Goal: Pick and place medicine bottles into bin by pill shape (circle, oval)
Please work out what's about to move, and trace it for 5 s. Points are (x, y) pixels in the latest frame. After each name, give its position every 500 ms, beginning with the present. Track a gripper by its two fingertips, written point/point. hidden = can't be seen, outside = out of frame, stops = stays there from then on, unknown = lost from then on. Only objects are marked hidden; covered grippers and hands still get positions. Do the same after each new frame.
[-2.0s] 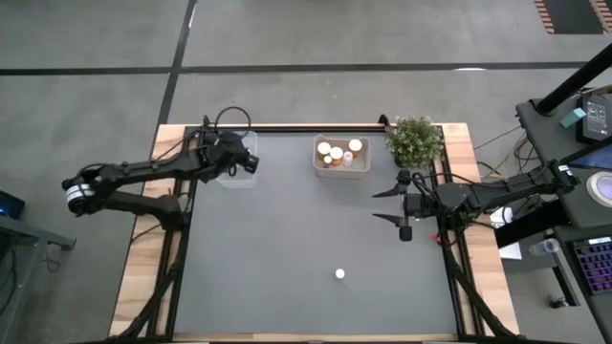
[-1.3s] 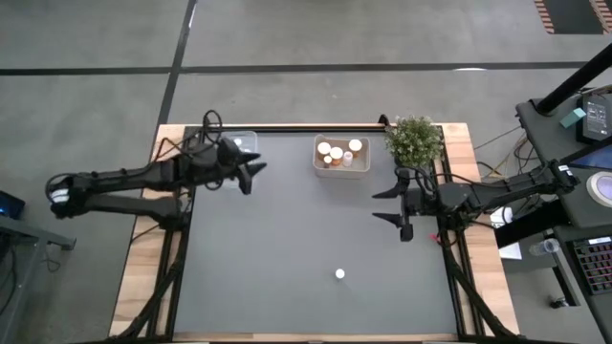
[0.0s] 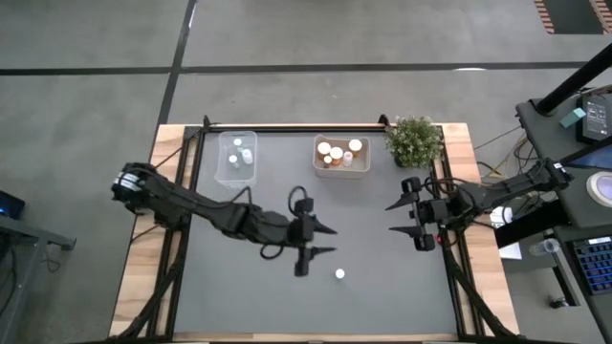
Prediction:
robot's left gripper: (336, 234)/(335, 247) (345, 266)/(345, 280) (335, 279)/(335, 292) (336, 276)/(337, 289) (339, 264)/(342, 284) (341, 262)/(342, 280) (341, 266)/(342, 277) (341, 272)/(341, 277) (342, 271)/(343, 273) (339, 271)/(339, 271) (317, 242)/(317, 242)
robot's right gripper: (389, 228)/(385, 211) (392, 229)/(387, 213) (392, 229)/(388, 213) (393, 231)/(388, 215) (393, 231)/(388, 215) (392, 232)/(387, 215) (391, 232)/(387, 216) (391, 232)/(387, 215) (391, 232)/(387, 215) (391, 232)/(386, 216) (374, 232)/(370, 218)

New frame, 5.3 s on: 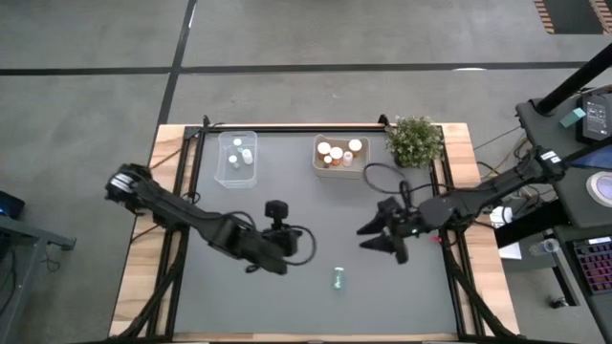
teal medicine bottle with white cap: (338, 278) (338, 278) (338, 278) (335, 277) hidden hidden hidden (325, 221) (321, 225) (314, 233) (308, 239)
robot's left gripper: (303, 233)/(303, 233) (282, 218)/(282, 218) (275, 211)/(275, 211) (275, 212)/(275, 212) (275, 212)/(275, 212) (276, 213)/(276, 213) (279, 214)/(279, 214) (284, 215)/(284, 215) (289, 217)/(289, 217) (290, 218)/(290, 218) (291, 218)/(292, 227)
robot's right gripper: (360, 244)/(357, 233) (332, 268)/(340, 261) (340, 288)/(353, 283) (333, 286)/(345, 281) (334, 284)/(341, 280) (336, 273)/(338, 269) (329, 239)/(329, 233) (331, 220)/(331, 214) (321, 228)/(320, 222) (310, 239)/(309, 233) (308, 243)/(307, 238)

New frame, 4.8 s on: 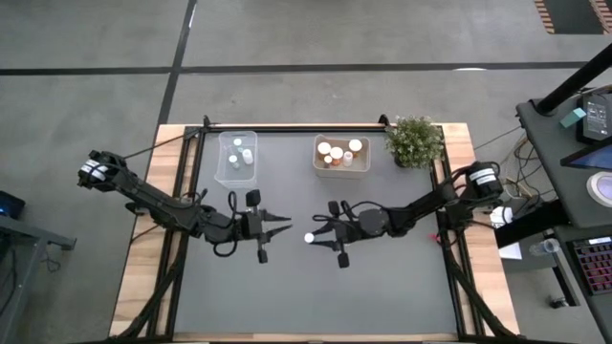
teal medicine bottle with white cap: (310, 238) (305, 240) (303, 241) (303, 241) (303, 241) (303, 241) (292, 220) (270, 177) (251, 168) (241, 162) (243, 161)
robot's left gripper: (291, 220)/(291, 224) (291, 219)/(292, 231) (298, 224)/(300, 236) (305, 236)/(305, 248) (306, 237)/(306, 246) (306, 237)/(306, 244) (298, 219)/(300, 226) (273, 173)/(276, 178) (244, 156)/(248, 160) (239, 158)/(244, 161) (246, 158)/(251, 161)
robot's right gripper: (309, 243)/(308, 237) (306, 244)/(305, 238) (301, 246)/(300, 240) (301, 246)/(300, 240) (301, 246)/(300, 240) (301, 247)/(300, 240) (308, 243)/(307, 232) (325, 223)/(325, 213) (340, 205)/(341, 195) stops

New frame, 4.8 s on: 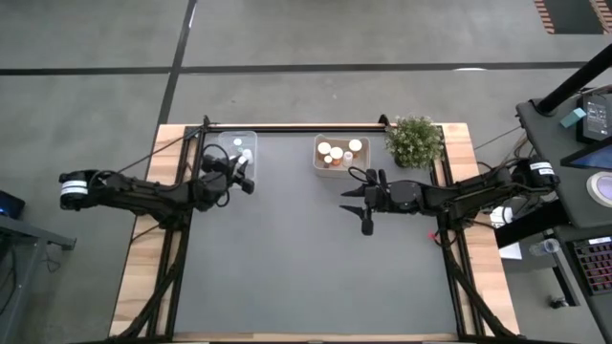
robot's left gripper: (241, 157)/(246, 159) (247, 157)/(250, 160) (249, 159)/(252, 163) (250, 160)/(253, 164) (248, 159)/(252, 164) (247, 157)/(252, 162) (257, 155)/(260, 162) (255, 181)/(255, 189) (234, 190)/(234, 190) (242, 197)/(242, 197) (243, 198)/(243, 198)
robot's right gripper: (339, 205)/(340, 195) (339, 205)/(340, 195) (339, 205)/(340, 195) (339, 205)/(340, 196) (339, 205)/(340, 195) (339, 205)/(340, 195) (357, 198)/(358, 188) (375, 195)/(376, 185) (384, 196)/(386, 186) stops

